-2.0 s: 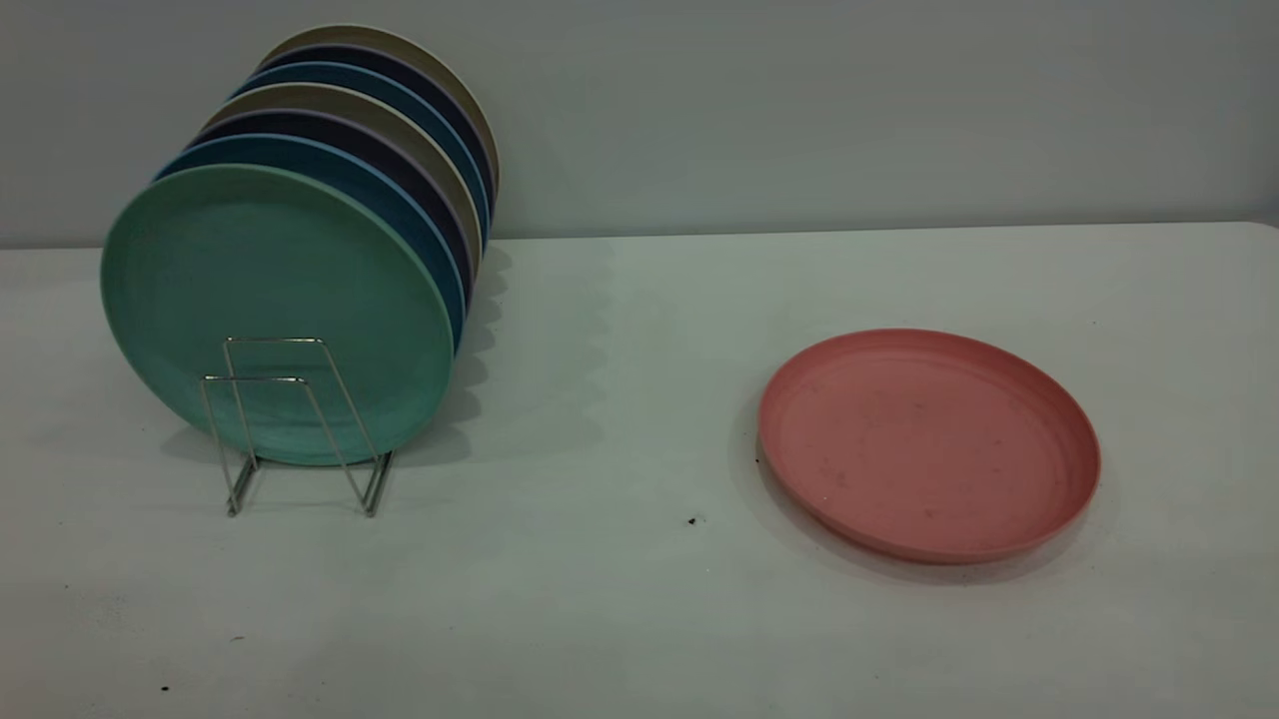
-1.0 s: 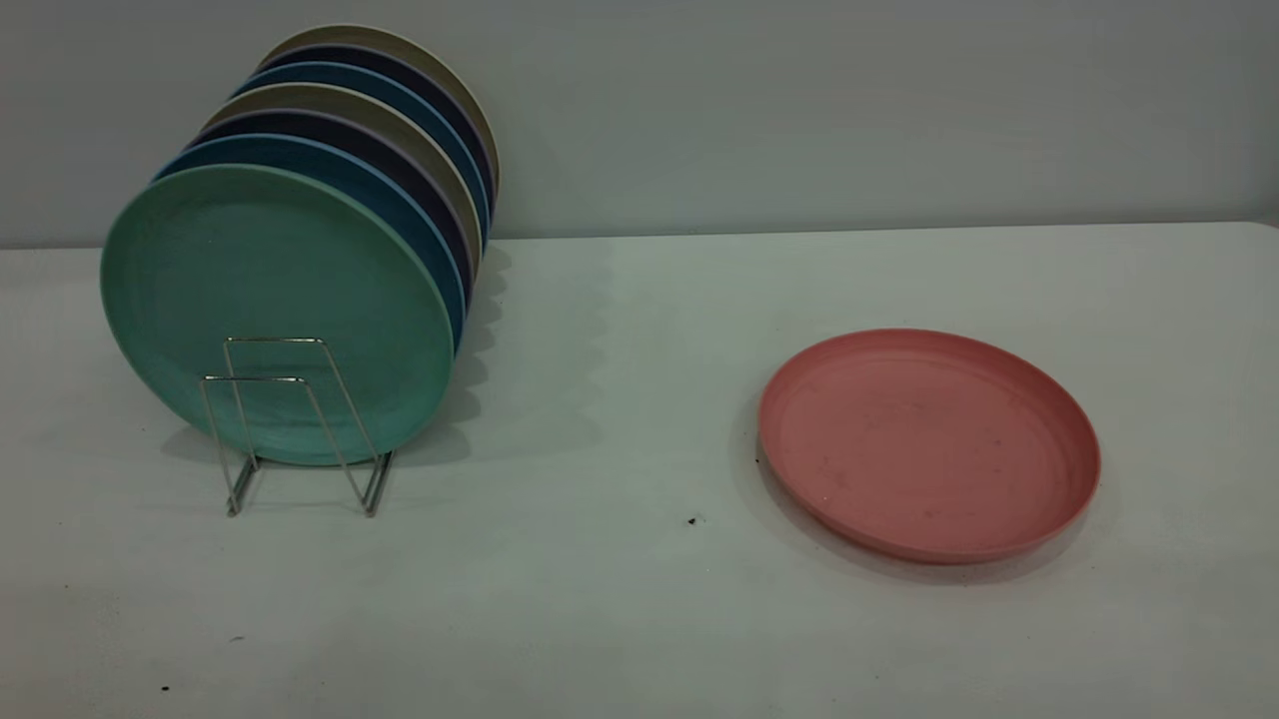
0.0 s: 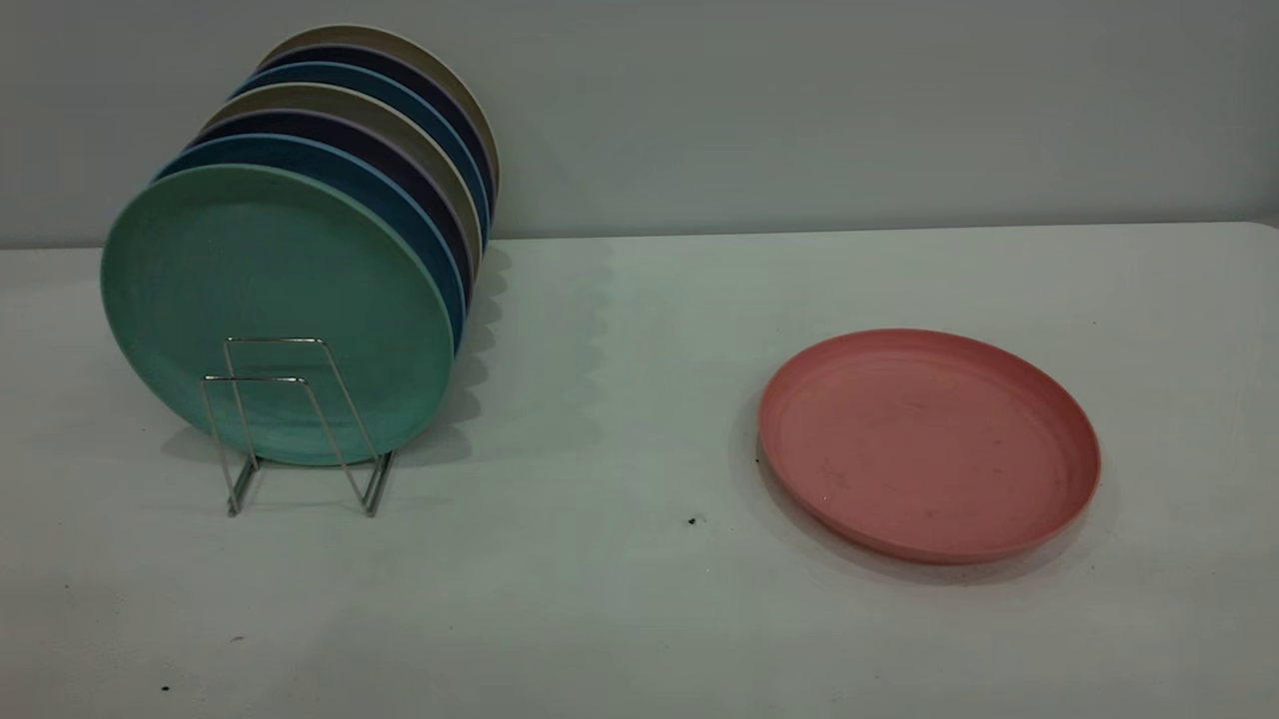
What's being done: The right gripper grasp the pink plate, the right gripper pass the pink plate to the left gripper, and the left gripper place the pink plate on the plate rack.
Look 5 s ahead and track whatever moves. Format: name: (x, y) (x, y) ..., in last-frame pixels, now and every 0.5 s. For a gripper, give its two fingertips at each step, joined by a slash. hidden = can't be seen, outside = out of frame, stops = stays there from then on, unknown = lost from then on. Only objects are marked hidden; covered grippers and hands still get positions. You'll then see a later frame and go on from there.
pink plate: (929, 443) (929, 443) (929, 443) (929, 443) (929, 443) (921, 445) (910, 447) (888, 427) (855, 389) (823, 350) (667, 262)
robot's left gripper: outside outside (19, 19)/(108, 14) (507, 205)/(579, 208) (576, 223)/(649, 230) (583, 275)/(657, 281) (583, 289)/(657, 293) (611, 276)/(686, 270) (646, 255)/(721, 244) (695, 283)/(719, 279) (618, 203)/(625, 202)
robot's right gripper: outside outside outside (1230, 376)/outside (1150, 352)/(1199, 392) (1104, 440)/(1144, 477) (1033, 455)/(1071, 485) (1017, 431)/(1018, 432) (984, 369)/(985, 370) (946, 375)/(947, 376) (1030, 196)/(1046, 238)

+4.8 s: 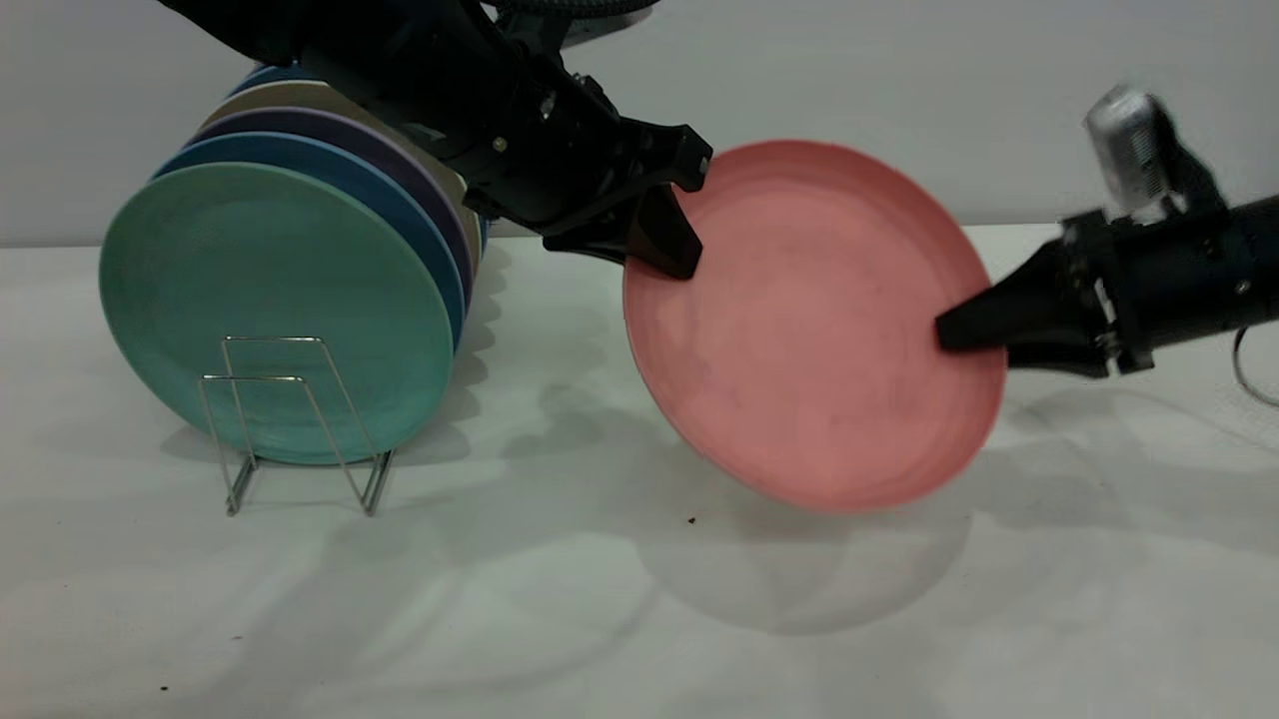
pink plate: (815, 326) (507, 194) (233, 124) (125, 134) (136, 158) (139, 170) (142, 182) (161, 184) (172, 189) (160, 192) (149, 180)
robot's left gripper: (686, 266)/(695, 265) (456, 101)/(461, 102) outside outside outside outside (85, 15)/(84, 27) outside (125, 16)/(124, 26) (132, 50)/(131, 59) (108, 7)/(107, 17)
robot's right gripper: (943, 335)/(954, 350) (1117, 132)/(1131, 181) (1120, 134)/(1134, 182) (1120, 135)/(1134, 181) (1120, 136)/(1133, 182) (1120, 140)/(1134, 186) stops

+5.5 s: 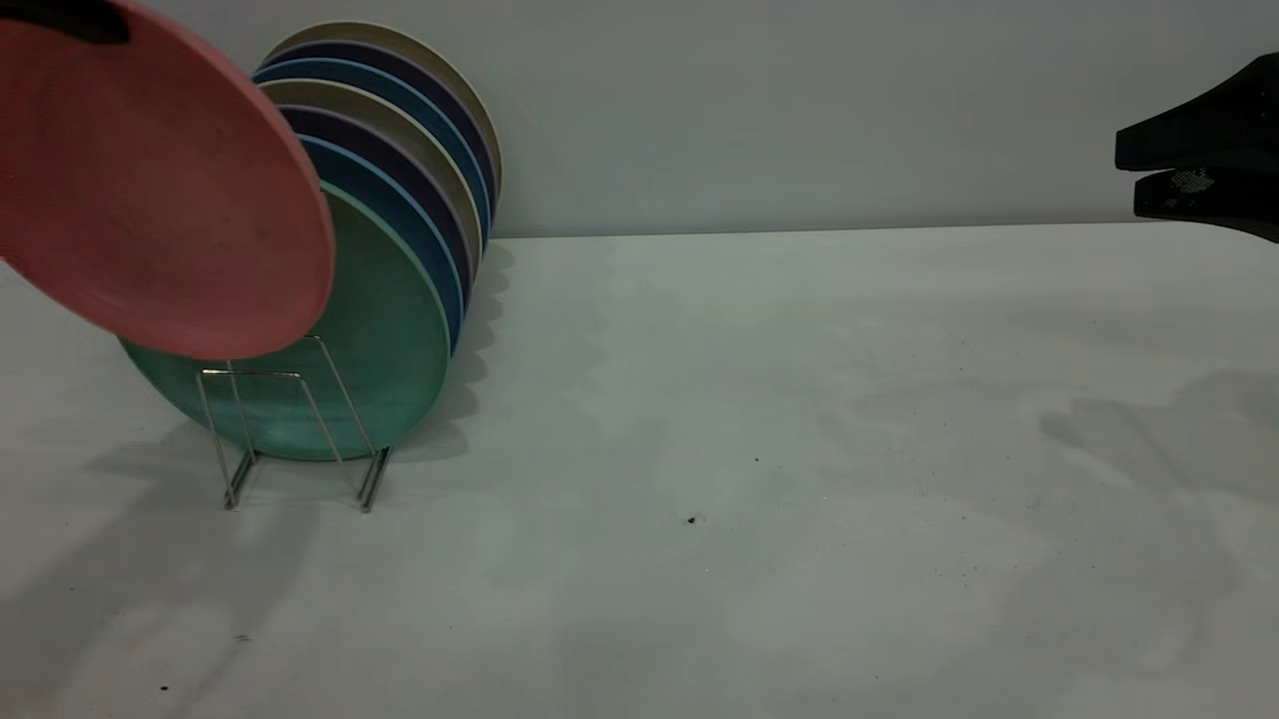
pink plate: (138, 168) (169, 191) (192, 227) (223, 350) (235, 352) (247, 349) stops
robot's left gripper: (119, 13)/(117, 23) (158, 38)/(155, 48) (182, 78)/(180, 90) (178, 18)/(182, 96) outside outside outside outside outside outside outside
robot's right gripper: (1121, 152)/(1137, 196) (1121, 153)/(1138, 197) (1121, 155)/(1138, 198) (1121, 155)/(1138, 198) (1124, 71)/(1136, 118) outside outside outside outside outside outside

